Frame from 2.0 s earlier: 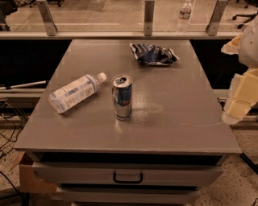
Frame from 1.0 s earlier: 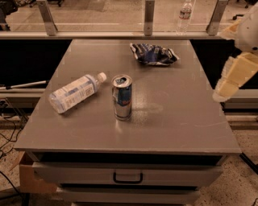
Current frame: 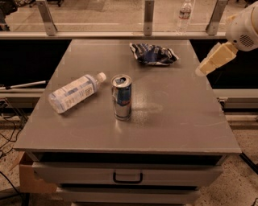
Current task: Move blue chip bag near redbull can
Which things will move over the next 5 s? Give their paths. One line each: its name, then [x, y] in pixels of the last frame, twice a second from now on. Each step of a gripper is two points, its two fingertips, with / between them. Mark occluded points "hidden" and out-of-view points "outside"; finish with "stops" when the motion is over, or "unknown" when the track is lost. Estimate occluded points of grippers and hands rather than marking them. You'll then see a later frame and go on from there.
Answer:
robot gripper with yellow fingers: [199, 73]/[227, 22] [195, 72]/[222, 22] [183, 67]/[209, 21] [169, 66]/[193, 25] [156, 66]/[179, 32] [149, 69]/[169, 40] [146, 70]/[165, 44] [150, 63]/[158, 50] [157, 55]/[160, 48] [161, 50]/[163, 45] [162, 48]/[163, 44]

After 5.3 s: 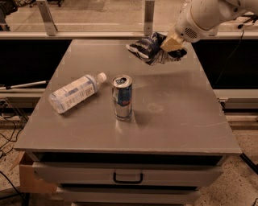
blue chip bag: [156, 49] [156, 61] [156, 70] [154, 74] [152, 77] [150, 79] [148, 81] [150, 89] stops
robot gripper with yellow fingers: [162, 47]/[164, 43] [161, 59]/[163, 55] [160, 68]/[162, 64] [158, 72]/[160, 67] [156, 74]/[157, 69] [153, 76]/[155, 71] [150, 78]/[152, 74] [149, 87]/[153, 68] [153, 95]/[158, 59] [161, 102]/[167, 52] [176, 105]/[180, 53]

